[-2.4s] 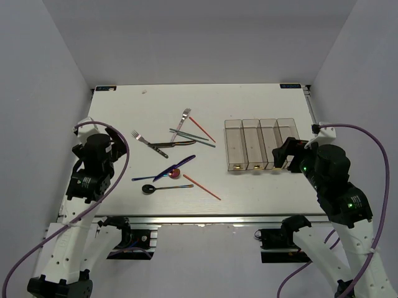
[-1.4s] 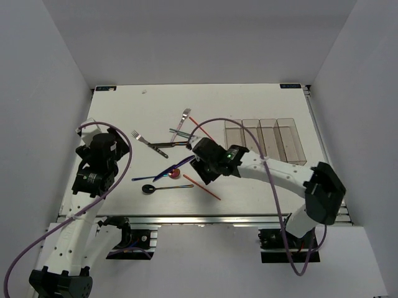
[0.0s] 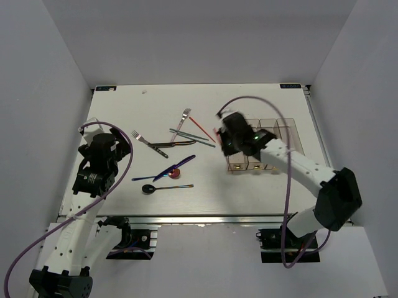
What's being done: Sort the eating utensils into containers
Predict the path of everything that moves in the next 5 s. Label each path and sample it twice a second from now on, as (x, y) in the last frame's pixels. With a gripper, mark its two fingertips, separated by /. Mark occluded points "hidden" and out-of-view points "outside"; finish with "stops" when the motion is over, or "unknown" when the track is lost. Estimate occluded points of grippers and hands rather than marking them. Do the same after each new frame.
orange chopstick: (222, 148) (239, 138) (240, 147) stops
orange chopstick: (202, 129) (202, 129) (202, 129) (202, 129) (203, 129) (211, 127) (239, 135) (240, 140) (241, 145) stops
robot's left gripper: (103, 153)/(123, 142) (104, 153)/(124, 142) (105, 153)/(125, 142) (106, 152)/(126, 141) (107, 152)/(127, 141) (108, 151)/(128, 141) (109, 151)/(129, 141) (110, 151)/(130, 141) stops
robot's right gripper: (223, 149)/(223, 149) (239, 134)/(239, 134) (227, 132)/(240, 132) (196, 125)/(205, 120) (202, 128)/(202, 128) (212, 112)/(212, 112) (239, 134)/(239, 134) (231, 137)/(241, 138) (185, 130)/(192, 124) (187, 135)/(192, 129) (186, 136)/(190, 131)

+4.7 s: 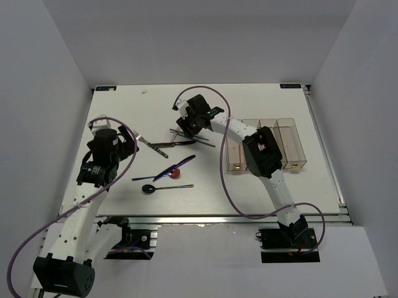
green chopstick: (189, 134) (189, 134) (190, 135) (190, 136) (191, 133) (203, 120) (239, 130) (234, 143) (228, 146) stops
robot's right gripper: (186, 135)/(191, 129) (187, 135)/(189, 133) (186, 136)/(188, 134) (186, 135)/(188, 134) (187, 134)/(187, 134) (204, 112)/(204, 112) (239, 125)/(239, 125) (232, 137)/(245, 138) (181, 126)/(191, 119) (191, 141)/(199, 134) (200, 147)/(204, 142)

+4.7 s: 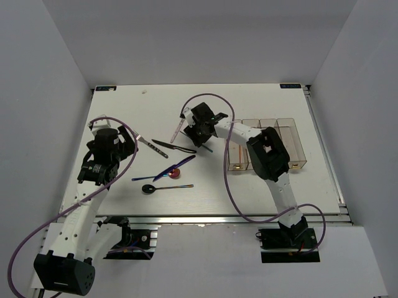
green chopstick: (196, 142) (196, 142) (206, 127) (227, 127) (234, 144) (231, 146) stops
robot's left gripper: (111, 152)/(131, 143) (111, 152)/(131, 143) (112, 152)/(132, 143) (110, 153)/(130, 143) (105, 155)/(125, 143) (102, 157)/(121, 145) (106, 156)/(125, 145) stops
robot's right gripper: (196, 144)/(202, 138) (200, 143)/(201, 142) (203, 140)/(203, 140) (238, 135)/(238, 135) (232, 142)/(243, 142) (173, 145)/(184, 132) (173, 147)/(179, 136) (178, 151)/(182, 143) (182, 153)/(185, 147) stops

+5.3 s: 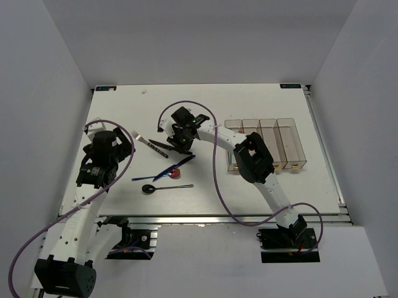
black knife: (170, 147) (165, 139) (206, 134) (253, 139) (254, 144) (251, 145) stops
robot's right gripper: (180, 152)/(181, 149) (176, 143)/(177, 141) (211, 136)/(214, 135) (256, 150)/(259, 149) (249, 146)/(264, 147) (225, 138)/(244, 133) (193, 140)/(213, 141) (175, 145)/(192, 153) (180, 158)/(191, 165) (184, 160)/(191, 163) (185, 158)/(192, 162)

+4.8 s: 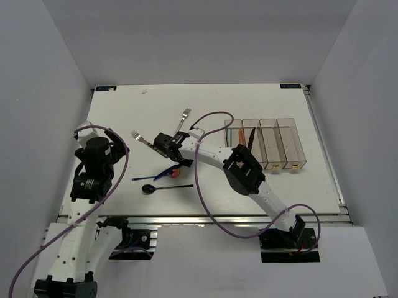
blue knife: (174, 168) (174, 168) (174, 168) (174, 168) (176, 169) (175, 169) (172, 161) (174, 150) (223, 131) (260, 128) (258, 137)
robot's right gripper: (185, 158)/(192, 162) (184, 157)/(191, 163) (184, 162)/(190, 168) (185, 162)/(190, 168) (187, 165)/(189, 168) (187, 165)/(189, 167) (178, 152)/(180, 154) (186, 147)/(188, 150) (228, 109)/(231, 111) (262, 113)/(265, 113) (260, 123)/(263, 123)

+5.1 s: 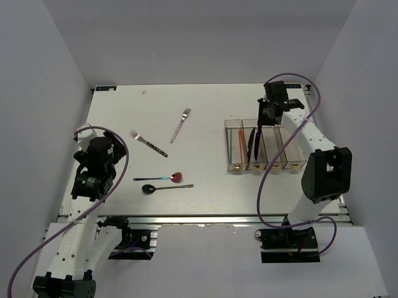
blue knife: (258, 138) (256, 145) (252, 148) stops
pink-handled fork: (180, 125) (180, 125) (180, 125) (180, 125) (180, 125) (183, 127) (199, 115) (259, 127) (272, 132) (273, 139) (272, 147)
robot's left gripper: (99, 158)/(118, 144) (99, 158)/(118, 144) (100, 158)/(119, 145) (125, 137)/(145, 128) (168, 124)/(185, 123) (183, 129)/(183, 129) (198, 117)/(198, 117) (264, 127)/(264, 127) (273, 136)/(273, 136) (271, 140)/(280, 136) (241, 134)/(259, 127)
robot's right gripper: (259, 123)/(262, 123) (255, 131)/(262, 132) (253, 120)/(272, 123) (253, 124)/(274, 128) (253, 140)/(273, 140) (252, 145)/(272, 144) (261, 142)/(281, 144) (281, 138)/(303, 142) (289, 143)/(312, 148) (289, 144)/(312, 148) (284, 143)/(307, 146)

